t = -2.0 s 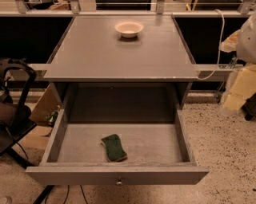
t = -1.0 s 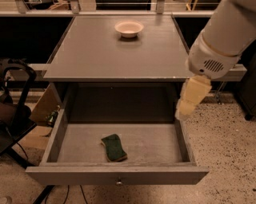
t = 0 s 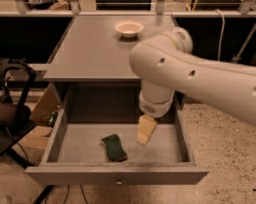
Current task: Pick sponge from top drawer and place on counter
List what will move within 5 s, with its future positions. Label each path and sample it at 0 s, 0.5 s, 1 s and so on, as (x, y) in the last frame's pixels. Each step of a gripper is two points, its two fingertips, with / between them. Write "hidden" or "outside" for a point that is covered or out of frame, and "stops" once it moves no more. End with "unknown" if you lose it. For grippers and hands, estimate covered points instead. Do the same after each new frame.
robot gripper: (141, 145)/(159, 98) (139, 145)/(161, 99) (137, 146)/(163, 101) (130, 147)/(165, 112) (124, 151)/(166, 122) (120, 149)/(163, 127) (114, 142)/(158, 122) (105, 144)/(149, 125) (100, 146)/(142, 128) (98, 149)/(135, 133) (101, 153)/(129, 140)

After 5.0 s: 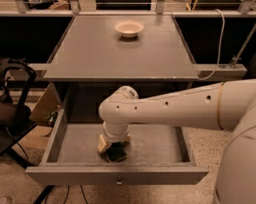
green and yellow sponge: (114, 148) (116, 148) (110, 133) (100, 110) (84, 83) (70, 61) (62, 47) (69, 37) (68, 36) (77, 39) (81, 41)
robot gripper: (101, 153)/(129, 140) (106, 151)/(127, 141) (101, 137)/(120, 126) (90, 116)/(108, 101) (74, 90)/(89, 73) (60, 69)/(75, 50) (53, 55)/(68, 37) (59, 43)/(76, 28) (58, 42)/(75, 27) (67, 44)/(85, 32) (71, 46)/(89, 35)

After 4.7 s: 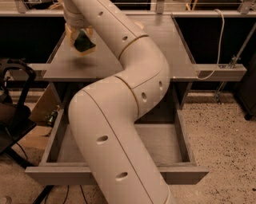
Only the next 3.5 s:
green and yellow sponge: (82, 41) (80, 42) (82, 47) (86, 54) (87, 56) stops
robot gripper: (72, 45)/(90, 34) (71, 46)/(89, 35) (66, 46)/(92, 33) (59, 47)/(97, 29) (56, 47)/(99, 27) (57, 43)/(100, 25) (78, 30)/(124, 22) (98, 19)/(146, 20)

